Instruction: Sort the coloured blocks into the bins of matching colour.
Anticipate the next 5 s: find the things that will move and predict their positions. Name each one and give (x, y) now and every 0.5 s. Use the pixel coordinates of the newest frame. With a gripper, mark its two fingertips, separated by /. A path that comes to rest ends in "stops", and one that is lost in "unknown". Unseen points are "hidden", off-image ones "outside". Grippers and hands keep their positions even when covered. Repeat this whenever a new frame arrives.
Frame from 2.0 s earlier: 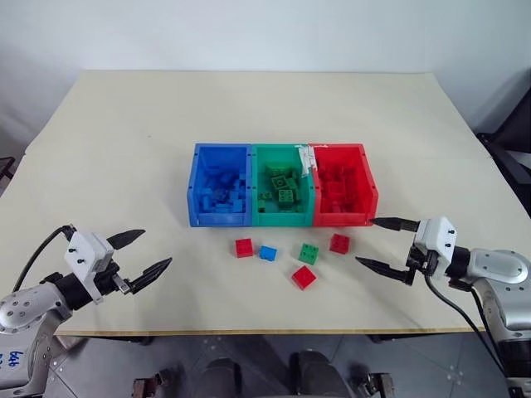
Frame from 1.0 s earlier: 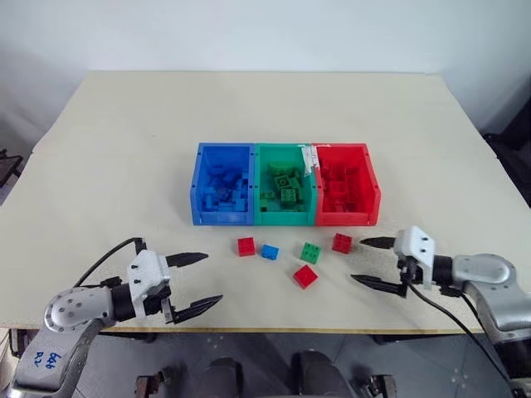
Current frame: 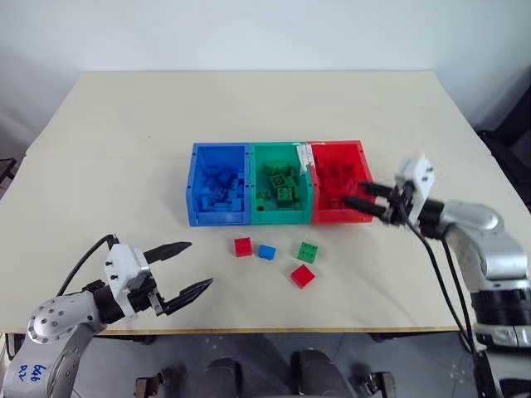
red block: (352, 190) (347, 182) (347, 198) (353, 203) (350, 202) (350, 202) (353, 202) (357, 203) stops
red block: (302, 276) (307, 278) (306, 276) (309, 277) (307, 276) (315, 256) (330, 225) (345, 194) (348, 187) stops
blue block: (266, 252) (271, 252) (270, 251) (274, 252) (271, 251) (272, 252) (274, 252) stops
red block: (242, 247) (247, 247) (247, 246) (250, 245) (247, 246) (248, 246) (250, 246) stops
left gripper: (192, 243)/(213, 279) (198, 237)/(219, 272) (220, 231)/(235, 270) (208, 252)/(221, 291) (205, 258)/(219, 299) (206, 250)/(221, 290) (207, 237)/(223, 277) (208, 225)/(226, 263) (204, 230)/(221, 267) (192, 243)/(208, 279) (194, 243)/(212, 281)
right gripper: (358, 183)/(342, 199) (368, 184)/(351, 204) (407, 225)/(389, 257) (349, 258)/(340, 294) (313, 261)/(303, 295) (323, 247)/(311, 273) (351, 223)/(333, 252) (378, 199)/(356, 231) (366, 222)/(352, 255) (319, 232)/(314, 268) (311, 240)/(305, 258)

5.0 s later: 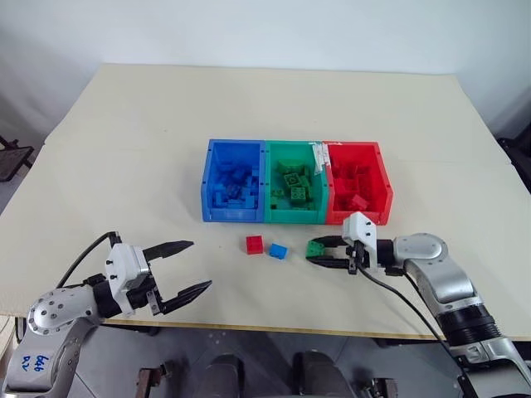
green block: (315, 250) (292, 177) (289, 184) (286, 191) (284, 197) stops
blue block: (278, 251) (275, 252) (276, 251) (277, 250) (278, 250) (282, 247) (280, 225) (228, 172) (233, 188) (242, 197) (240, 198)
left gripper: (194, 243)/(212, 281) (190, 236)/(211, 273) (217, 230)/(232, 267) (245, 224)/(253, 262) (265, 222)/(275, 255) (282, 237)/(286, 260) (278, 219)/(284, 232) (213, 169)/(227, 182) (173, 195)/(193, 218) (122, 227)/(149, 255) (222, 221)/(239, 255)
right gripper: (311, 240)/(305, 258) (291, 165)/(280, 183) (323, 189)/(311, 214) (355, 212)/(343, 245) (379, 231)/(368, 269) (378, 227)/(363, 266) (377, 212)/(358, 250) (371, 190)/(348, 228) (361, 203)/(343, 242) (353, 222)/(343, 262) (372, 231)/(362, 268)

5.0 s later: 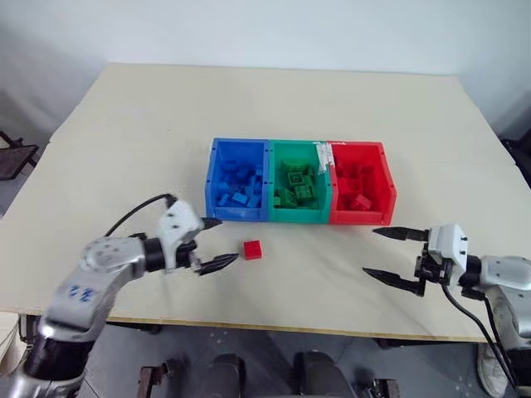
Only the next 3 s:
red block: (361, 203) (361, 203) (368, 204) (372, 204) (370, 203) stops
red block: (252, 250) (253, 249) (294, 202) (345, 163) (355, 172) (353, 197) (353, 197)
left gripper: (222, 221)/(239, 255) (246, 234)/(261, 260) (288, 192)/(300, 214) (338, 154)/(349, 174) (349, 153)/(361, 175) (303, 150)/(316, 187) (198, 175)/(215, 214)
right gripper: (372, 231)/(362, 268) (386, 242)/(373, 279) (407, 228)/(383, 259) (427, 217)/(392, 241) (428, 222)/(390, 245) (409, 215)/(374, 241) (382, 201)/(355, 234)

